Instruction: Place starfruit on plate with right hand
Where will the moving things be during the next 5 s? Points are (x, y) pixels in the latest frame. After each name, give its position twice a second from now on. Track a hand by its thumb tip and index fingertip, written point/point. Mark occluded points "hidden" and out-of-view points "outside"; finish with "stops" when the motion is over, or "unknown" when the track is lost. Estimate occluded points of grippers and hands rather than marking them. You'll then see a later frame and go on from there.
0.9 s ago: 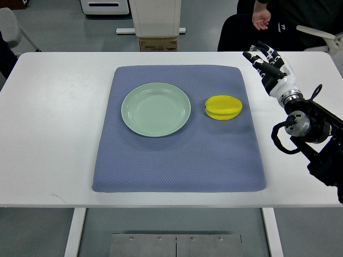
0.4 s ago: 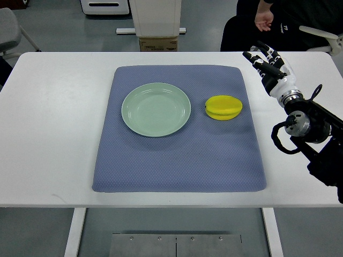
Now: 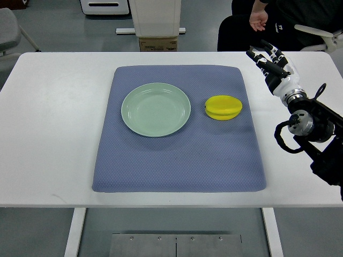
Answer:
right robot hand: (247, 52)/(251, 47) (249, 50)/(252, 48) (259, 45)/(252, 48) (256, 52)/(252, 48) (227, 77)/(237, 49) (226, 95)/(230, 65) (224, 112)/(223, 82) (224, 119)/(221, 88) (222, 120)/(219, 91) (217, 117)/(214, 92) (212, 110)/(210, 88)
seated person's hand: (265, 23)/(264, 29) (259, 24)/(258, 30) (263, 24)/(262, 30) (266, 24)/(265, 31) (265, 24)/(264, 30) (262, 22)/(260, 28) (258, 20)/(256, 26) (259, 21)/(257, 27) stops

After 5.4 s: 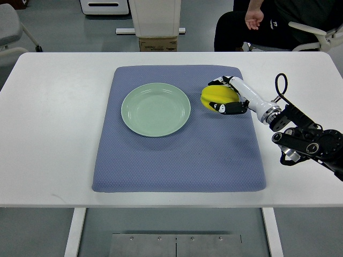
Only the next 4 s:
yellow starfruit: (220, 99) (222, 81) (193, 90) (164, 104) (164, 103) (161, 102) stops
right robot hand: (210, 104)/(208, 84) (212, 86)/(210, 66) (185, 96)/(181, 76) (156, 110)/(151, 89) (158, 107)/(153, 82) (175, 100)/(175, 69) (210, 77)/(220, 50) (225, 79)/(239, 61) (245, 77)/(259, 65)

